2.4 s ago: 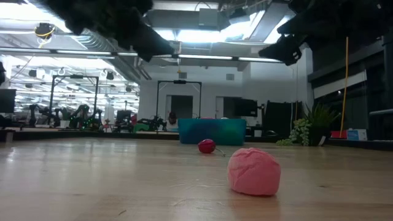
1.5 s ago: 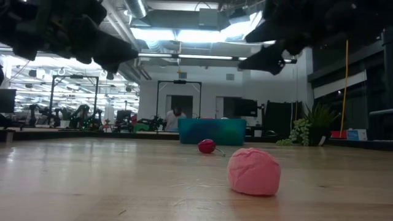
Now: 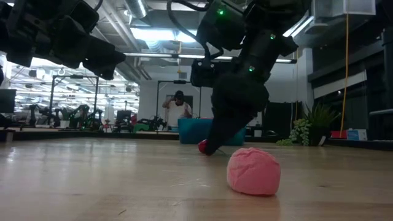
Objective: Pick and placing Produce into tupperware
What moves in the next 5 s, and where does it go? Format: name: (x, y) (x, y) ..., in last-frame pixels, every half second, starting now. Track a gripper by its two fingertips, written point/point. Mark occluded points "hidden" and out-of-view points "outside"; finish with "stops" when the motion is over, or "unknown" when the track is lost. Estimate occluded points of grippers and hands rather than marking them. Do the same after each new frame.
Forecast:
red cherry: (207, 146) (207, 146) (207, 145) (211, 103) (233, 51) (262, 40) (282, 39) (290, 41) (278, 57) (261, 79) (245, 95)
robot's right gripper: (206, 152)/(208, 148) (205, 150)/(207, 148) (206, 150)/(207, 149) (202, 113)/(202, 113) (235, 59)/(236, 59) (259, 40)/(259, 41) (284, 35)/(282, 36) (289, 40)/(287, 41) (273, 61)/(273, 61) (258, 77)/(258, 77) (239, 100)/(239, 100)

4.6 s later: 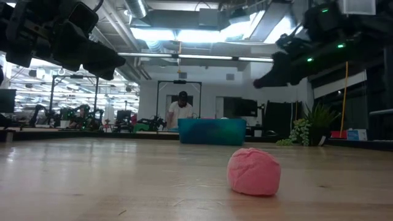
red cherry: (258, 83) (242, 98) (235, 109) hidden hidden hidden hidden hidden hidden hidden hidden
robot's left gripper: (124, 62)/(114, 56) (124, 62)/(114, 57) (123, 62)/(114, 57) (123, 62)/(114, 57) (123, 62)/(114, 57) (123, 62)/(114, 57) (125, 58)/(115, 52) (126, 53)/(117, 46) stops
robot's right gripper: (254, 84)/(255, 85) (238, 102)/(238, 102) (232, 107)/(233, 107) (235, 123)/(235, 123) (234, 124)/(237, 125) (228, 107)/(231, 109) (241, 68)/(242, 71) (269, 41)/(265, 47) (281, 66)/(277, 73) (282, 25)/(274, 38) (281, 5)/(273, 16)

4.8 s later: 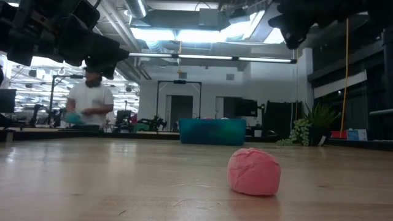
robot's left gripper: (127, 55)/(119, 48) (127, 56)/(118, 49) (125, 60)/(117, 52) (124, 65)/(115, 58) (123, 67)/(114, 60) (123, 69)/(114, 62) (122, 71)/(113, 65) stops
robot's right gripper: (279, 9)/(270, 23) outside outside (258, 13)/(250, 24) (257, 3)/(238, 34) outside/(239, 31) (255, 58)/(225, 76) (260, 119)/(221, 116) (276, 156)/(236, 141) (273, 181)/(235, 159) (278, 189)/(241, 168)

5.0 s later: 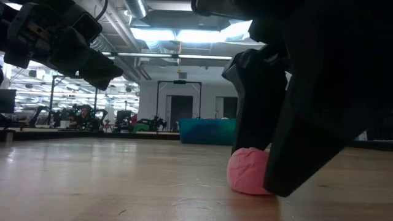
pink round fruit: (254, 172) (258, 138) (263, 105) (266, 61) (263, 26) (277, 36) (287, 45) (291, 43) (291, 42) (285, 46) (276, 54)
robot's right gripper: (278, 189)/(241, 168) (267, 183)/(251, 174) (281, 160)/(267, 156) (270, 64)/(263, 65) (259, 32)/(258, 30) (277, 37)/(278, 36) (283, 46)/(285, 47) (288, 41)/(287, 43) (294, 35)/(291, 39) (292, 29)/(288, 33) (278, 49)/(275, 52)

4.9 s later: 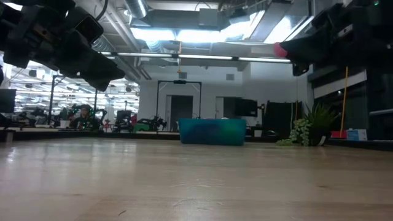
pink round fruit: (281, 50) (254, 71) (241, 90) (232, 109) (236, 109) (236, 111) (235, 119) hidden hidden hidden hidden
robot's left gripper: (123, 75)/(115, 68) (128, 77)/(122, 72) (128, 77)/(122, 72) (128, 78)/(122, 73) (128, 79)/(121, 74) (128, 79)/(121, 74) (128, 79)/(121, 74) (128, 79)/(121, 74) (132, 70)/(126, 65) (122, 48)/(115, 42) (98, 23)/(89, 15)
robot's right gripper: (279, 46)/(276, 49) (253, 65)/(251, 68) (233, 89)/(232, 90) (228, 106)/(229, 108) (234, 108)/(235, 109) (233, 107)/(234, 108) (232, 120)/(232, 121) (230, 120)/(231, 122) (231, 114)/(235, 119) (242, 76)/(243, 82) (285, 22)/(278, 34)

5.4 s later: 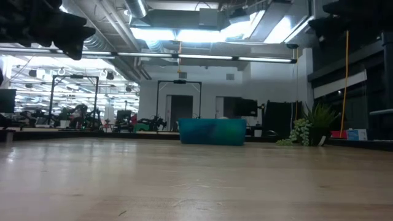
robot's left gripper: (94, 32)/(86, 25) (94, 31)/(86, 24) (97, 46)/(89, 39) (97, 47)/(89, 41) (98, 50)/(90, 45) stops
robot's right gripper: (323, 8)/(308, 23) (357, 5)/(332, 21) (370, 6)/(340, 22) outside/(365, 23) (338, 48)/(318, 56) (327, 34)/(310, 42) (327, 35)/(310, 46) (326, 28)/(311, 38) (319, 43)/(307, 53) stops

